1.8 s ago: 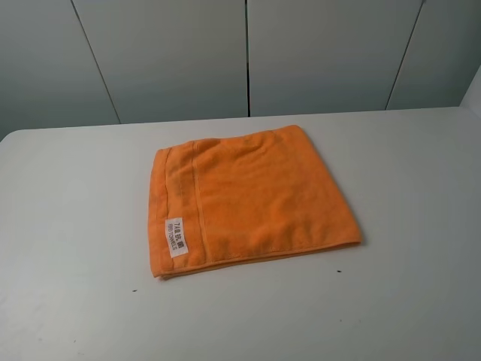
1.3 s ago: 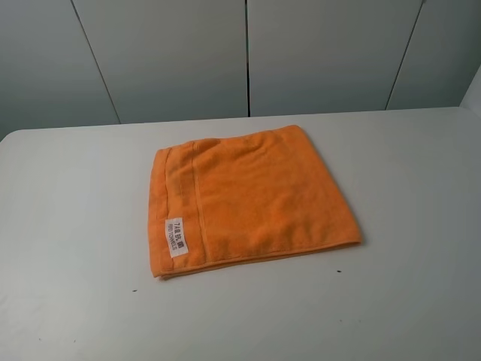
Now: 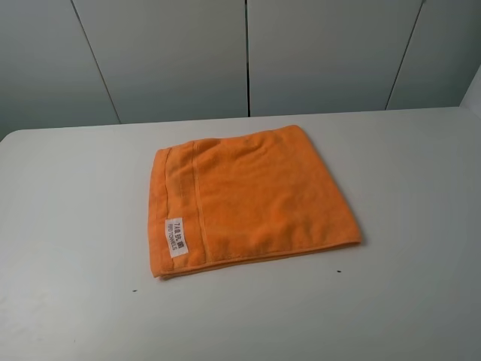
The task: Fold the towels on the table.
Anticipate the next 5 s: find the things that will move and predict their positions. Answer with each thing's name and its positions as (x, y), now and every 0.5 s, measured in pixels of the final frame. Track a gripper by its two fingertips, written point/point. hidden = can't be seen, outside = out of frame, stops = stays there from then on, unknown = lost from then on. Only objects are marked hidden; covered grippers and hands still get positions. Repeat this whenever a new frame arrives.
left gripper: outside (92, 223)/(71, 190) (121, 249)/(103, 221) (140, 267)/(129, 242) (139, 269)/(135, 242) (152, 271)/(151, 244) (157, 271)/(156, 244) (161, 275)/(160, 247) (165, 288)/(166, 261) (167, 300)/(169, 275) (167, 285)/(167, 260)
right gripper: outside (380, 259)/(409, 202) (377, 279)/(386, 215) (360, 281)/(350, 217) (341, 263)/(321, 206) (347, 259)/(326, 206) (352, 264)/(327, 213) (355, 265)/(328, 215) (355, 265)/(328, 215) (354, 265)/(327, 215) (349, 265)/(325, 214)

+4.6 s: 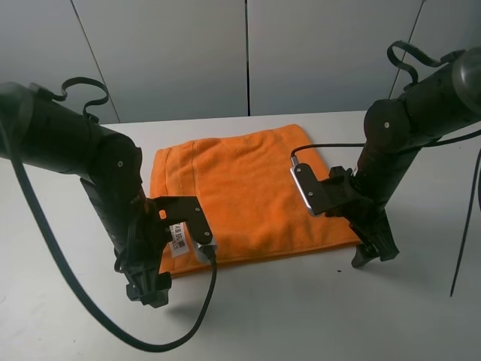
orange towel: (247, 200) (247, 200) (247, 200) (247, 200) (248, 199) (249, 197) (251, 193) (252, 187) (252, 181) (242, 173) (235, 166)
left gripper: (167, 302)/(170, 278) (168, 281)/(167, 256) (183, 280)/(181, 258) (190, 291)/(189, 270) (194, 294)/(195, 275) (194, 286)/(195, 269) (188, 269)/(188, 255) (177, 247)/(177, 237) (166, 224)/(166, 218) (161, 182)/(161, 176) (155, 156)/(155, 152)
right gripper: (353, 265)/(327, 215) (349, 265)/(325, 214) (348, 265)/(325, 214) (347, 265)/(324, 214) (347, 265)/(324, 214) (345, 264)/(324, 215) (342, 251)/(326, 211) (338, 226)/(331, 201) (335, 200)/(335, 190) (327, 168)/(327, 159) (312, 153)/(312, 145)

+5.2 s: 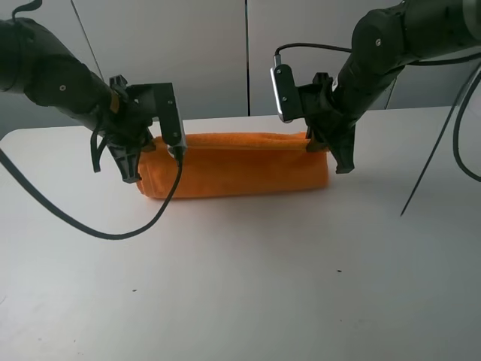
orange towel: (233, 164) (237, 161) (243, 161) (248, 162) (253, 160) stops
left gripper: (153, 149)/(153, 144) (163, 140)/(163, 136) (165, 148)/(168, 140) (159, 163)/(165, 149) (158, 162)/(168, 150) (158, 151)/(172, 146) (137, 159)/(171, 162) (139, 171)/(175, 173) (141, 174)/(176, 177) stops
right gripper: (307, 149)/(307, 141) (306, 144)/(307, 137) (310, 149)/(310, 139) (317, 155)/(314, 140) (320, 148)/(320, 123) (313, 140)/(310, 121) (322, 148)/(361, 140) (311, 149)/(353, 150) (311, 149)/(352, 154) (317, 148)/(356, 156) (314, 148)/(354, 158)

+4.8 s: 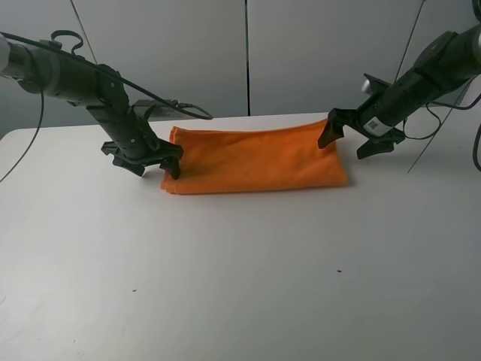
orange towel: (254, 159) (254, 160) (253, 160) (253, 160) (249, 160) (240, 160) (229, 158) (221, 157) (215, 158) (209, 158) (207, 159)
left gripper: (141, 175)/(176, 178) (141, 174)/(176, 178) (141, 174)/(176, 178) (141, 174)/(176, 177) (141, 173)/(176, 177) (140, 173)/(175, 177) (140, 173)/(175, 177) (140, 173)/(175, 177) (140, 173)/(175, 176) (140, 172)/(175, 176) (127, 151)/(164, 155)
right gripper: (320, 147)/(358, 158) (301, 151)/(345, 158) (291, 154)/(337, 158) (299, 156)/(330, 156) (301, 157)/(315, 153) (283, 148)/(296, 144) (261, 136)/(274, 134) (241, 139)/(255, 136) (226, 144)/(239, 142) (211, 150)/(224, 148) (196, 147)/(213, 151)

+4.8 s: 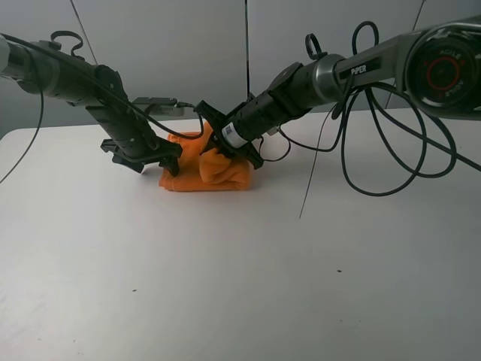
left gripper: (140, 172)/(175, 176) (107, 120)/(148, 123) (75, 68)/(120, 69) (64, 56)/(111, 56) (42, 30)/(93, 30) outside outside outside outside outside outside
right gripper: (201, 153)/(214, 151) (187, 138)/(212, 151) (173, 123)/(210, 151) (136, 135)/(182, 164) (136, 120)/(188, 136) outside outside outside outside outside outside

